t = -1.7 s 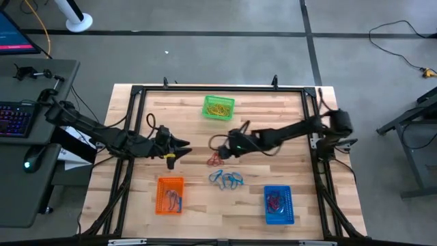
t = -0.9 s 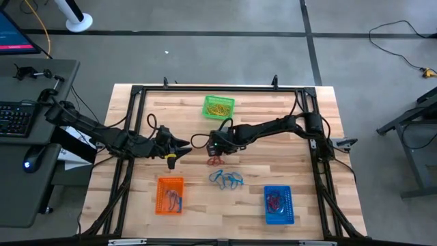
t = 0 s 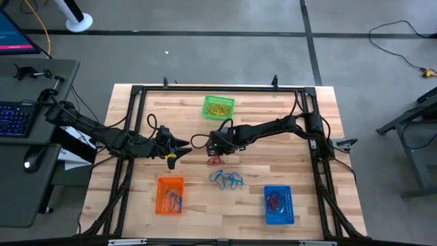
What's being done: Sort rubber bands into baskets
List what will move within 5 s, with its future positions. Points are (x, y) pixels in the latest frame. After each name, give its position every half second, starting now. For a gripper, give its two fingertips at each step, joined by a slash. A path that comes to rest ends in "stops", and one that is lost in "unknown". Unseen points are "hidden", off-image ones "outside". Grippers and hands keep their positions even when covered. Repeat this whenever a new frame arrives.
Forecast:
red rubber band: (215, 162) (216, 161) (218, 160) (228, 161) (238, 162) (258, 188) (268, 199) (273, 202) stops
robot's right gripper: (218, 152)/(221, 152) (216, 154)/(219, 154) (220, 150)/(220, 150) (219, 142)/(219, 142) (227, 147)/(227, 147) (267, 204)/(267, 204) (286, 201)/(286, 201) (295, 197)/(295, 197) (280, 196)/(280, 196) (279, 199)/(279, 199) (274, 207)/(279, 197)

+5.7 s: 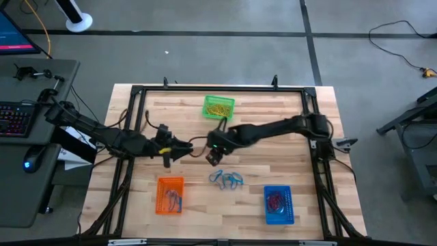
red rubber band: hidden hidden (214, 156) (215, 156) (219, 157) (236, 161) (253, 164) (280, 185) (279, 196) (273, 200) (274, 201)
robot's left gripper: (192, 145)/(193, 149) (188, 150)/(187, 154) (176, 155)/(180, 158) (175, 156)/(178, 158) (175, 156)/(178, 158) (175, 155)/(178, 158) (175, 154)/(178, 156) (175, 150)/(179, 153) stops
robot's right gripper: (213, 156)/(219, 150) (210, 152)/(215, 146) (218, 151)/(223, 144) (215, 148)/(221, 143) (217, 150)/(221, 146) (222, 142)/(222, 141) (247, 142)/(247, 142) (282, 179)/(282, 179) (284, 196)/(284, 196) (285, 201)/(285, 201) (285, 199)/(288, 197)

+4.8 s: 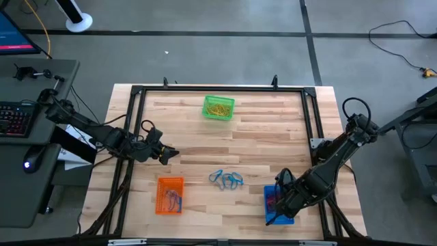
blue rubber band: (237, 178) (237, 178) hidden hidden hidden hidden (177, 198) (174, 199) stops
robot's right gripper: (287, 198)/(287, 197) (273, 204)/(280, 197) (240, 186)/(243, 178) (241, 186)/(241, 177) (246, 175)/(246, 175) (200, 188)/(200, 188) (174, 199)/(174, 199) (173, 204)/(173, 195) (204, 189)/(203, 176) (219, 171)/(220, 162) (219, 171)/(219, 166)

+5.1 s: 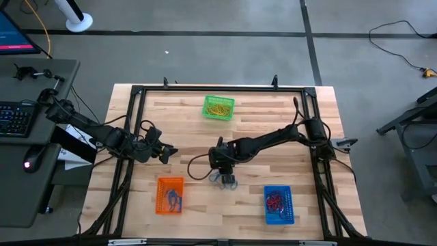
blue rubber band: (216, 176) (216, 176) (216, 176) (216, 176) hidden hidden (172, 193) stops
robot's right gripper: (220, 171)/(219, 166) (222, 173)/(222, 166) (220, 173)/(219, 167) (221, 172)/(220, 168) (208, 164)/(208, 164) (181, 179)/(181, 179) (175, 186)/(175, 186) (175, 192)/(176, 183) (219, 182)/(219, 171) (219, 182)/(222, 174) (221, 178)/(223, 174)

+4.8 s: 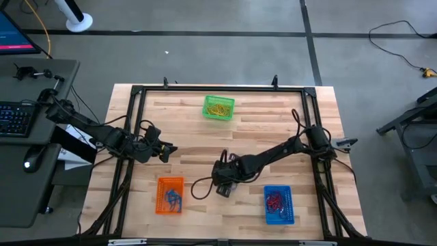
robot's right gripper: (221, 179)/(223, 173) (223, 180)/(224, 177) (223, 180)/(223, 180) (197, 177)/(197, 177) (175, 183)/(175, 183) (172, 186)/(173, 184) (205, 185)/(207, 175) (226, 182)/(229, 173) (224, 179)/(223, 171) (225, 178)/(224, 172) (215, 174)/(215, 174)

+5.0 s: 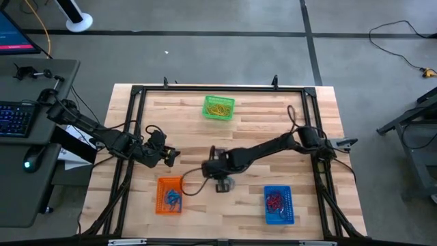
blue rubber band: (231, 182) (231, 182) (231, 182) (231, 182) (231, 182) hidden hidden hidden (180, 185) (174, 190) (169, 194)
robot's left gripper: (175, 150)/(180, 153) (175, 150)/(180, 153) (175, 149)/(180, 152) (175, 149)/(180, 152) (175, 149)/(180, 152) (175, 147)/(180, 151) (177, 148)/(182, 151) (176, 138)/(176, 141) stops
robot's right gripper: (215, 174)/(215, 174) (187, 173)/(187, 173) (169, 185)/(169, 185) (170, 192)/(171, 182) (219, 181)/(220, 169) (226, 182)/(229, 172) (228, 178)/(229, 175) (191, 173)/(191, 173) (171, 183)/(171, 183) (164, 188)/(165, 186) (164, 195)/(167, 186)

